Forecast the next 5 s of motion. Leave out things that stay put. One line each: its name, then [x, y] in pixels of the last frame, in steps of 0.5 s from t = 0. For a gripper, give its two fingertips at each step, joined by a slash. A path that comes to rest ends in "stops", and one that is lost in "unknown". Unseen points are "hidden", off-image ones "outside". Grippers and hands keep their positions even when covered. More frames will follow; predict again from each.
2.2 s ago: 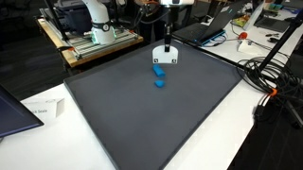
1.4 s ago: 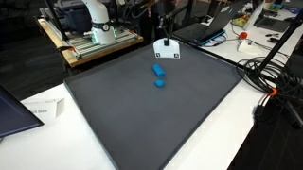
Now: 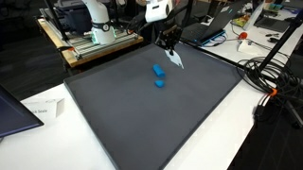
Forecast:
white dough scraper: [174, 59] [172, 60] [171, 66] [170, 72] [171, 76] [172, 75] [173, 74] [172, 72] [171, 67] [166, 63] [162, 59]
gripper: [172, 55]/[172, 55] [169, 57]/[170, 56] [168, 61]/[168, 61] [166, 70]/[167, 70] [167, 74]/[167, 73] [169, 73]/[169, 73] [169, 72]/[170, 71] [168, 70]/[169, 70] [168, 63]/[169, 62] [163, 61]/[163, 60] [163, 51]/[164, 51]

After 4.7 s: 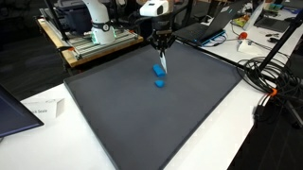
white dough scraper: [163, 61] [160, 56] [156, 55] [150, 60] [145, 65] [144, 69] [147, 70] [150, 70] [151, 71] [152, 73] [155, 69]
gripper: [162, 57]/[163, 57] [162, 48]/[163, 48] [154, 48]/[155, 48] [151, 52]/[152, 52] [144, 59]/[145, 60] [142, 66]/[143, 66] [148, 66]/[149, 66] [151, 66]/[152, 66] [151, 67]/[152, 67] [152, 69]/[152, 69] [158, 67]/[158, 67]

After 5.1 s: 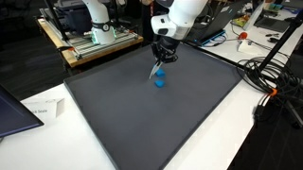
white dough scraper: [156, 68] [152, 55] [160, 45] [163, 45] [162, 47] [163, 55] [162, 62] [161, 66] [161, 67] stops
gripper: [157, 65]/[157, 65] [152, 51]/[153, 51] [159, 40]/[160, 41] [163, 39]/[163, 39] [162, 42]/[163, 42] [161, 51]/[162, 51] [163, 59]/[163, 59] [161, 62]/[162, 62] [162, 64]/[162, 64] stops

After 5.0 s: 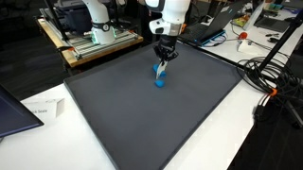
white dough scraper: [161, 68] [161, 69] [162, 69] [162, 69] [165, 66] [167, 64] [169, 62] [171, 57] [172, 50] [170, 48] [168, 55]
small blue dough piece: [162, 74] [162, 74] [163, 74] [163, 74] [164, 74] [168, 73] stops
gripper: [162, 65]/[162, 65] [161, 65]/[162, 66] [161, 66]/[162, 66] [162, 65]/[163, 66] [166, 63]/[166, 63] [169, 60]/[170, 60] [170, 59]/[170, 59] [172, 53]/[172, 53] [173, 46]/[174, 46] [171, 41]/[172, 42] [167, 49]/[167, 49]

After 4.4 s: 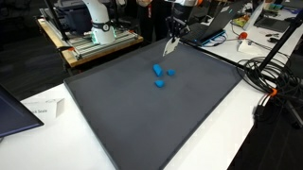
white dough scraper: [171, 46] [169, 53] [167, 60] [167, 64] [170, 65] [174, 66] [177, 62] [177, 61] [175, 60] [174, 59] [177, 60]
gripper: [172, 42]/[172, 42] [168, 46]/[168, 47] [166, 58]/[167, 58] [168, 61]/[169, 61] [172, 61]/[172, 61] [176, 62]/[177, 62] [178, 59]/[179, 59] [179, 53]/[180, 54] [175, 51]/[176, 51] [172, 53]/[172, 53] [174, 54]/[175, 54]

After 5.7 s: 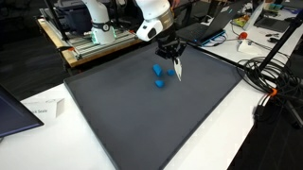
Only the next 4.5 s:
white dough scraper: [178, 68] [175, 71] [173, 73] [172, 73] [172, 73] [172, 69] [170, 62] [168, 57] [164, 55] [159, 53]
gripper: [175, 64]/[176, 64] [173, 68]/[173, 68] [171, 69]/[172, 69] [170, 70]/[170, 69] [169, 70]/[170, 70] [170, 65]/[171, 65] [168, 58]/[169, 58] [167, 52]/[168, 52] [164, 51]/[165, 51] [160, 49]/[160, 49]

